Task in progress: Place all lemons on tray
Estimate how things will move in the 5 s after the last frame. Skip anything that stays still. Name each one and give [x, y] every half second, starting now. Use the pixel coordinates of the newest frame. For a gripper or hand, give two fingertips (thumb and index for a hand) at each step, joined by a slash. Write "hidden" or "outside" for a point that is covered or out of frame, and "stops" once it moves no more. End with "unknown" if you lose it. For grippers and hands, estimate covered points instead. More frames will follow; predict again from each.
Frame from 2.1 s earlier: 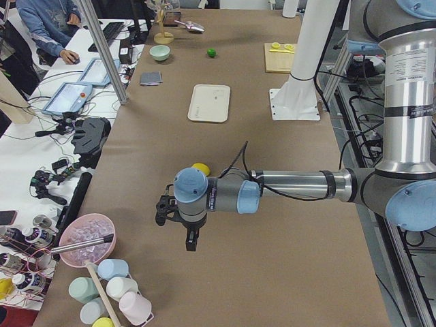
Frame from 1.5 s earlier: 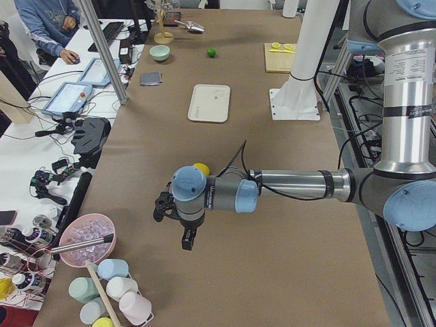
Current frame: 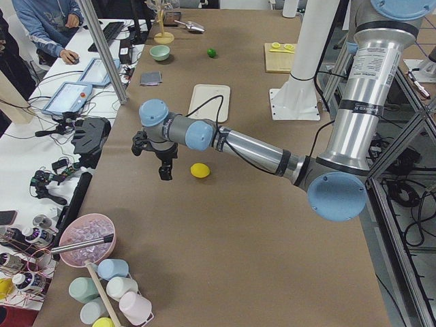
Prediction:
human hand on the right: [70, 18]/[67, 25] outside outside [102, 16]/[106, 18] [101, 16]/[105, 18] [100, 15]/[104, 18] [100, 15]/[103, 17] outside outside outside outside
robot's left gripper: [170, 179]/[175, 160] [180, 162]/[183, 144] [187, 162]/[192, 145] [185, 176]/[190, 160] [187, 175]/[192, 159] [192, 177]/[196, 161] [194, 178]/[197, 162] [196, 177]/[199, 161] [199, 177]/[202, 161] stops
robot's right gripper: [204, 10]/[204, 4] [206, 16]/[206, 10] [209, 22]/[209, 15] [209, 27]/[210, 20] [206, 35]/[207, 27] [204, 39]/[205, 31] [203, 47]/[204, 39] [209, 48]/[210, 40] [212, 52]/[213, 44] [213, 57]/[214, 49] [213, 57]/[214, 51]

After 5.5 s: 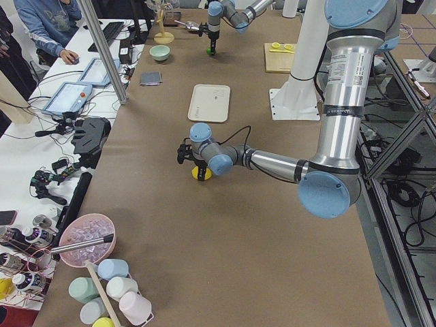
yellow lemon: [202, 173] [197, 150] [192, 127] [199, 113] [208, 107] [216, 101] [213, 108] [211, 111] stops
green lime: [211, 51] [211, 43] [211, 35] hidden hidden hidden hidden hidden hidden hidden hidden
robot's left gripper: [202, 180]/[204, 168] [201, 173]/[203, 161] [194, 133]/[195, 123] [203, 115]/[203, 106] [213, 108]/[212, 100] [218, 106]/[216, 99] [215, 113]/[213, 105] [212, 117]/[211, 109] [212, 118]/[211, 110] [212, 117]/[211, 110] [210, 117]/[209, 106]
robot's right gripper: [213, 57]/[214, 52] [214, 50]/[215, 46] [213, 41]/[214, 36] [211, 53]/[213, 48] [211, 71]/[213, 65] [210, 83]/[212, 77] [208, 88]/[210, 82] [209, 91]/[211, 85] [212, 94]/[213, 87] [212, 95]/[213, 86] [210, 93]/[212, 82]

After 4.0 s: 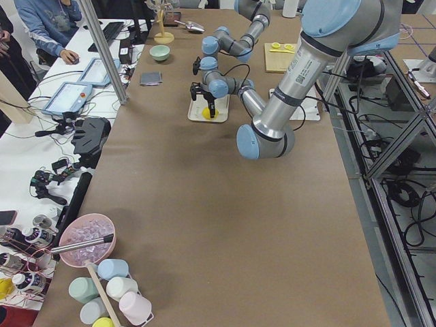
human hand on the left: [76, 57]/[78, 60] [76, 57]/[78, 60] [76, 57]/[78, 60] [76, 57]/[78, 60] [76, 57]/[78, 60] [76, 57]/[78, 60] [76, 57]/[78, 60] [77, 56]/[79, 59] [82, 45]/[85, 47] [87, 36]/[89, 38] [87, 36]/[90, 40]
human hand on the right: outside outside outside [81, 27]/[84, 32] [82, 28]/[84, 34] outside [96, 10]/[99, 14] outside outside outside outside
robot's left gripper: [212, 118]/[211, 110] [212, 117]/[211, 110] [210, 117]/[209, 106] [204, 118]/[204, 105] [188, 144]/[190, 129] [180, 173]/[185, 156] [186, 198]/[191, 177] [202, 219]/[206, 197] [206, 231]/[210, 209] [204, 243]/[211, 220] [204, 250]/[211, 226]
robot's right gripper: [212, 94]/[213, 87] [212, 95]/[213, 86] [210, 93]/[212, 82] [209, 75]/[212, 65] [208, 48]/[208, 39] [210, 27]/[209, 19] [222, 16]/[220, 9] [230, 13]/[228, 7] [230, 9]/[228, 4] stops

